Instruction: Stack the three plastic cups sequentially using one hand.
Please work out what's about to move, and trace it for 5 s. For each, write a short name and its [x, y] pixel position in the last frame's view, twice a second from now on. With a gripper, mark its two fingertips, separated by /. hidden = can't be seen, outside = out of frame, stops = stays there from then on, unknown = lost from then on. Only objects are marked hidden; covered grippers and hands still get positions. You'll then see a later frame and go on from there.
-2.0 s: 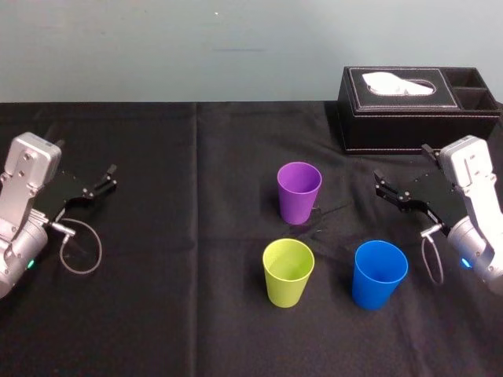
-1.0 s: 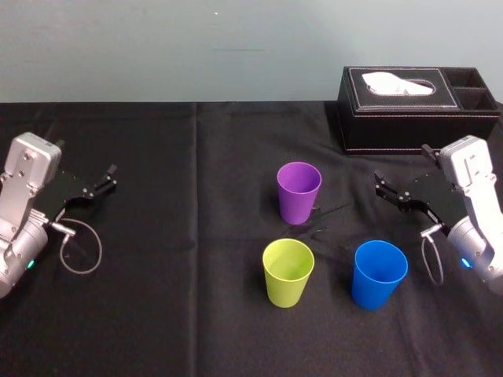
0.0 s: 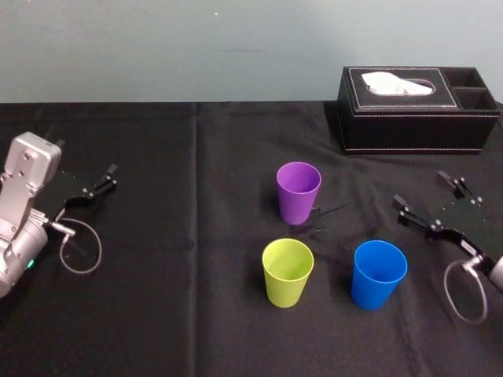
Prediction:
blue plastic cup: [379, 274] [379, 274] [379, 274] [379, 274] [379, 274] [379, 274] [377, 275] [378, 269] [382, 248] [369, 191] [336, 156]
robot's right gripper: [396, 196]/[436, 175] [414, 236]/[452, 207] [410, 278]/[443, 242] [389, 290]/[417, 252] [376, 289]/[401, 252] [362, 291]/[388, 254] [361, 288]/[384, 255] [364, 284]/[383, 257] [370, 256]/[392, 231] [354, 195]/[378, 172] [319, 153]/[343, 132]

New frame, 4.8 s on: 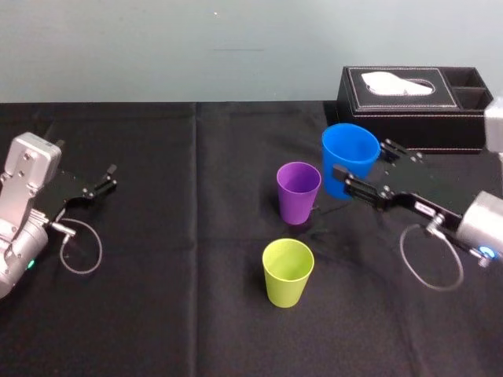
blue plastic cup: [348, 159] [317, 150] [303, 157] [302, 165] [299, 180] [298, 187] stops
robot's right gripper: [333, 164]/[357, 142] [302, 151]/[325, 131] [290, 158]/[312, 138] [289, 169]/[311, 149] [287, 171]/[314, 146] [286, 172]/[316, 145] [299, 178]/[328, 151] [336, 232]/[361, 199] [334, 280]/[355, 242] [307, 295]/[327, 253] [288, 294]/[306, 253]

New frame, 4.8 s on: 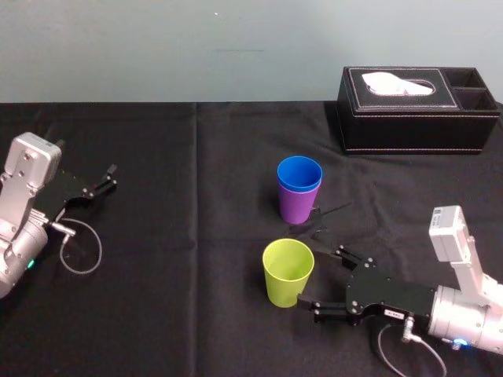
lime green plastic cup: [288, 272] [288, 272] [287, 272] [286, 273] [292, 262] [311, 224] [326, 179] [320, 154] [310, 147] [305, 152] [302, 160]
robot's right gripper: [295, 295]/[314, 254] [276, 292]/[294, 251] [276, 291]/[293, 252] [278, 286]/[291, 256] [278, 285]/[292, 255] [302, 235]/[321, 208] [320, 183]/[341, 159] [309, 159]/[330, 137] [299, 152]/[320, 131] [294, 160]/[314, 140] [293, 166]/[312, 146]

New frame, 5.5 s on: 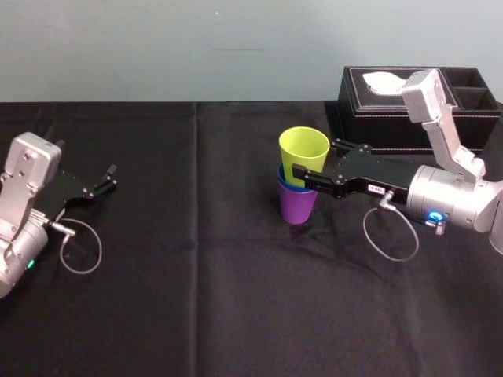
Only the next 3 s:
lime green plastic cup: [302, 160] [299, 181] stops
robot's right gripper: [293, 166]/[312, 146] [290, 170]/[317, 142] [299, 165]/[327, 138] [354, 155]/[388, 134] [380, 178]/[417, 160] [383, 186]/[419, 169] [383, 185]/[419, 168]

